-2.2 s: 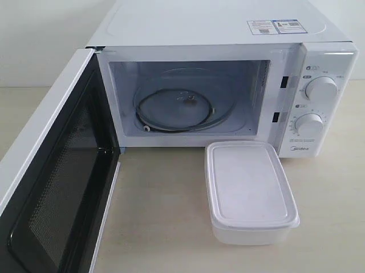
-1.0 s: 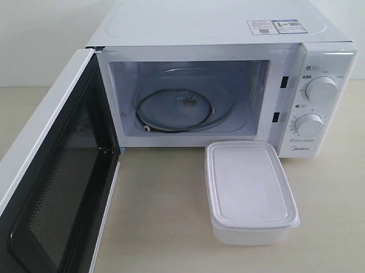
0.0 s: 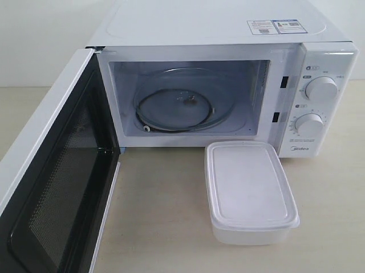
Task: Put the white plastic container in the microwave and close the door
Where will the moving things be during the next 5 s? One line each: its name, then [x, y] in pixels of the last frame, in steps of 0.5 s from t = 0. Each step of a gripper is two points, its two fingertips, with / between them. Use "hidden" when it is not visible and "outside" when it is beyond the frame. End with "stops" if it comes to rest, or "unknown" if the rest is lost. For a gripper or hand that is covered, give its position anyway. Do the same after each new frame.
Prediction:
white plastic container: [250, 192] [250, 192] [250, 192] [250, 192] [250, 192] [250, 192] [250, 192] [249, 192] [247, 192] [242, 193] [236, 190]
robot's right gripper: outside outside [351, 127]/[351, 127] [322, 169]/[322, 169] [313, 170]/[313, 170] [308, 170]/[308, 170] [288, 174]/[288, 174] [290, 169]/[301, 181] [264, 177]/[280, 192] [268, 181]/[277, 189] [271, 184]/[273, 186]

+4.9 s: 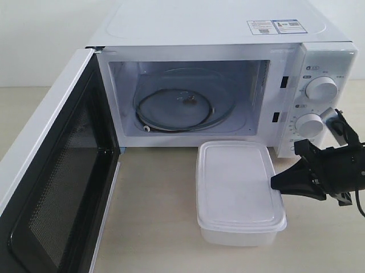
white plastic container: [239, 193] [226, 179] [213, 164] [202, 148] [197, 122] [179, 104] [180, 94] [191, 96] [190, 95] stops
robot's right gripper: [271, 184]/[273, 186] [267, 171]/[270, 174] [273, 183]/[275, 186] [236, 156]/[238, 160] [233, 141]/[234, 146] [197, 112]/[199, 117] [190, 100]/[191, 105] [197, 91]/[200, 105] [182, 118]/[183, 118] [175, 114]/[176, 114] [167, 123]/[167, 123]

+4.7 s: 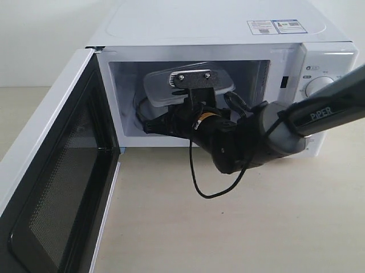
robot's right gripper: [170, 110]/[171, 110] [155, 134]/[155, 134] [199, 151]/[199, 150] [341, 121]/[342, 120] [304, 144]/[304, 144] [344, 115]/[344, 115] outside outside outside outside outside

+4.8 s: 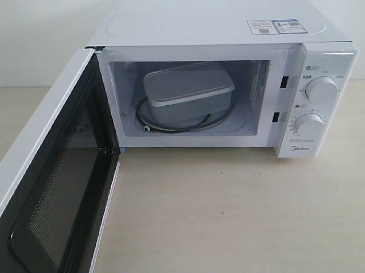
white microwave door: [60, 176] [60, 176] [60, 176] [60, 176] [60, 176] [60, 176] [94, 164] [180, 132] [197, 116] stops
robot's left gripper: outside outside outside outside outside outside [58, 150]/[60, 150] [105, 132]/[107, 132] [101, 133]/[103, 133] [72, 102]/[74, 103] [7, 151]/[9, 152]

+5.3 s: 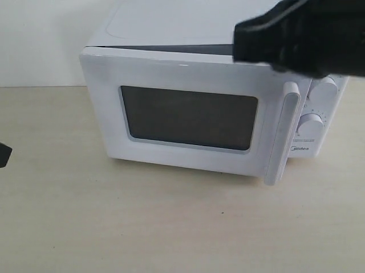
white microwave door: [197, 113] [197, 113] [197, 113] [196, 110] [194, 105] stops
robot's left gripper: [6, 157]/[8, 158] [9, 142]/[11, 143] [10, 138]/[12, 139] [10, 133]/[13, 134] [8, 133]/[10, 134] [8, 133]/[11, 134] [8, 133]/[11, 134] [9, 130]/[11, 131] stops
robot's right gripper: [236, 39]/[236, 39] [240, 96]/[241, 96] [266, 77]/[266, 77] [261, 74]/[261, 74] [249, 71]/[249, 71] [259, 68]/[259, 68] [308, 43]/[309, 43] outside outside outside outside

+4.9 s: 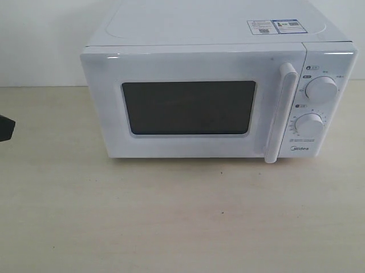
robot's left gripper: [9, 129]/[11, 130] [9, 129]/[11, 130] [9, 128]/[11, 129] [9, 127]/[11, 128] outside outside outside outside outside stops

